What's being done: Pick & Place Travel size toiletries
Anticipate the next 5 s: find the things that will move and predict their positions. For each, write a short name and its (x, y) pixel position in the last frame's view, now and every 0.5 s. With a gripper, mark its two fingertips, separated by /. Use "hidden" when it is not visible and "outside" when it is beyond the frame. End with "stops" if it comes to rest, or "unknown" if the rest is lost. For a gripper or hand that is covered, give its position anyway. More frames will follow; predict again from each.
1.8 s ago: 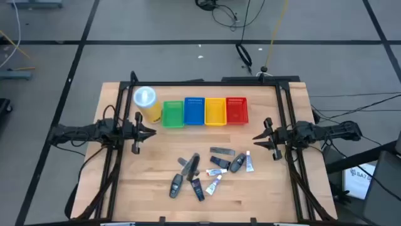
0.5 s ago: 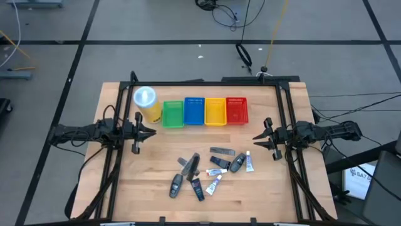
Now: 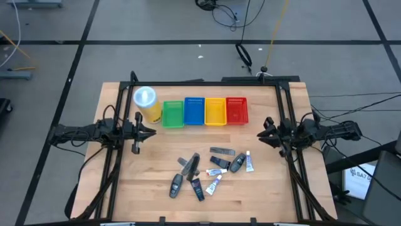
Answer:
white toothpaste tube: (249, 162) (249, 162) (249, 162) (249, 162) (249, 159) (246, 147) (236, 120) (235, 112) stops
robot's left gripper: (157, 131)/(157, 133) (157, 131)/(157, 133) (157, 131)/(157, 133) (157, 131)/(157, 133) (157, 131)/(157, 133) (156, 134)/(156, 135) (159, 133)/(159, 135) (161, 133)/(161, 134) (162, 133)/(162, 135) (165, 131)/(165, 132) (186, 138)/(186, 140)
robot's right gripper: (257, 140)/(256, 137) (249, 154)/(248, 150) (251, 162)/(253, 155) (246, 166)/(250, 161) (251, 160)/(254, 157) (245, 150)/(245, 149) (237, 118)/(237, 117) (236, 115)/(237, 114) (232, 112)/(235, 110) (221, 130)/(222, 125) (218, 155)/(218, 151)

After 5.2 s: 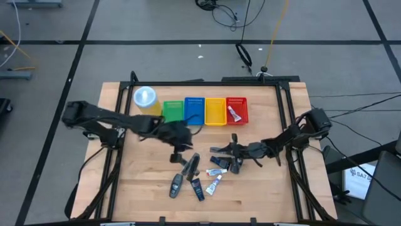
grey comb: (190, 164) (190, 164) (189, 164) (185, 164) (180, 161) stops
robot's left gripper: (194, 146)/(194, 149) (203, 155)/(199, 163) (199, 156)/(196, 162) (198, 158)/(197, 160) (198, 154)/(198, 154) (198, 161)/(194, 165) (198, 160)/(190, 167) (194, 161)/(189, 165) (194, 159)/(191, 162) (197, 162)/(192, 167) (199, 165)/(192, 172)

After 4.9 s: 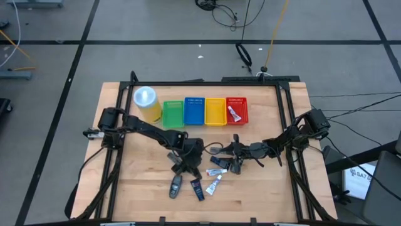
black comb: (194, 168) (197, 168) (197, 163) (196, 139) (195, 115) stops
dark navy tube: (220, 163) (220, 163) (220, 163) (220, 163) (220, 163) (220, 163) (220, 163) (220, 163) (220, 163) (221, 163) (192, 136)
robot's left gripper: (199, 164)/(191, 172) (198, 166)/(194, 171) (198, 163)/(195, 168) (198, 126)/(198, 132) (197, 102)/(201, 106) (195, 105)/(200, 110) (200, 105)/(205, 114) (209, 140)/(211, 151) (217, 154)/(216, 163) (217, 156)/(215, 163) (201, 134)/(202, 139)
robot's right gripper: (219, 158)/(219, 151) (219, 158)/(219, 151) (219, 158)/(219, 151) (219, 158)/(219, 151) (219, 158)/(219, 151) (219, 158)/(219, 151) (219, 158)/(219, 151) (219, 159)/(219, 152) (228, 157)/(227, 150) (231, 152)/(231, 146) (231, 152)/(231, 146)

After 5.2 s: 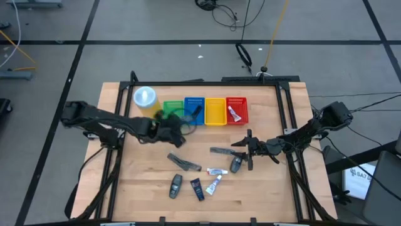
dark navy tube: (181, 125) hidden hidden (175, 116) stops
dark grey roll-on bottle: (237, 163) (237, 163) (237, 163) (237, 163) (237, 163) (237, 163) (235, 162) (228, 148) (219, 118) (217, 112) (217, 113)
robot's left gripper: (177, 121)/(181, 125) (165, 119)/(170, 122) (168, 117)/(174, 120) (173, 109)/(181, 115) (188, 132)/(193, 140) (195, 136)/(199, 144) (188, 137)/(193, 144) (179, 138)/(185, 143) stops
robot's right gripper: (231, 152)/(231, 146) (231, 152)/(231, 146) (231, 152)/(231, 146) (231, 152)/(231, 146) (232, 159)/(231, 152) (238, 170)/(233, 158) (240, 170)/(235, 160) (217, 147)/(218, 139) (209, 109)/(215, 104) stops

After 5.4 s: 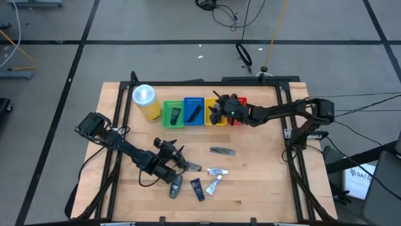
robot's left gripper: (178, 140)/(184, 146) (182, 142)/(187, 149) (187, 151)/(189, 160) (193, 161)/(193, 170) (183, 162)/(182, 171) (179, 158)/(178, 168) (173, 156)/(172, 165) (174, 158)/(173, 163) (190, 151)/(189, 156) (179, 150)/(178, 156) (170, 153)/(168, 164)
robot's right gripper: (209, 107)/(215, 101) (213, 152)/(213, 143) (221, 156)/(223, 146) stops

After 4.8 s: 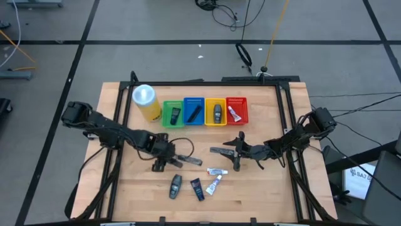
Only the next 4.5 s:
grey comb: (172, 161) (173, 161) (175, 160) (176, 161) (176, 162) (177, 162) (179, 161) (187, 147) (194, 116) (194, 105)
robot's left gripper: (170, 151)/(168, 162) (167, 155)/(166, 163) (169, 156)/(169, 161) (173, 158)/(172, 163) (175, 157)/(175, 165) (176, 157)/(175, 167) (174, 160)/(174, 165) (178, 153)/(178, 159) (194, 113)/(198, 117) (194, 103)/(198, 105)

